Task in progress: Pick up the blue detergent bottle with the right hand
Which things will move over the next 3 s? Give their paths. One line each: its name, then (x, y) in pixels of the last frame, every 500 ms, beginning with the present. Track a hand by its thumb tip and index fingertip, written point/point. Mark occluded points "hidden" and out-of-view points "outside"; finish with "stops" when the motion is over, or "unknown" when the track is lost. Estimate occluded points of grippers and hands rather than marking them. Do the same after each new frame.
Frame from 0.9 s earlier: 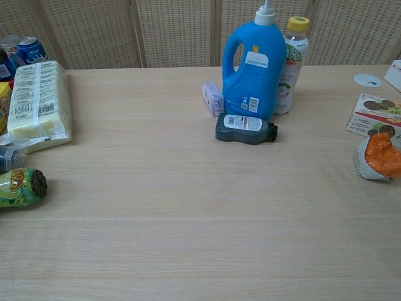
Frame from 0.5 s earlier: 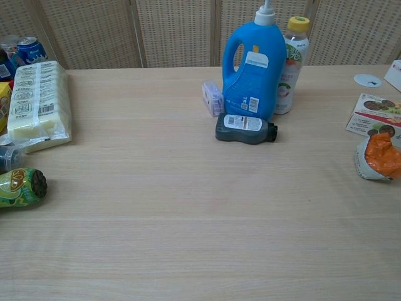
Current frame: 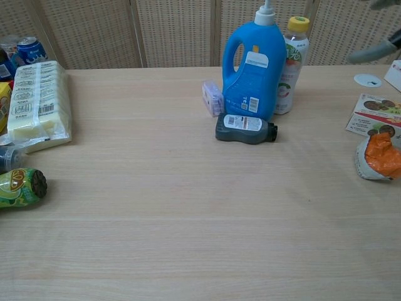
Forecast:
blue detergent bottle: (254, 69) (254, 69) (253, 69) (250, 70) (247, 72) (261, 69) (275, 38)
right robot hand: (349, 59)/(371, 6) (293, 45)/(315, 4) (274, 44)/(281, 2) (248, 52)/(247, 5) (225, 60)/(227, 9) (239, 55)/(241, 28) outside

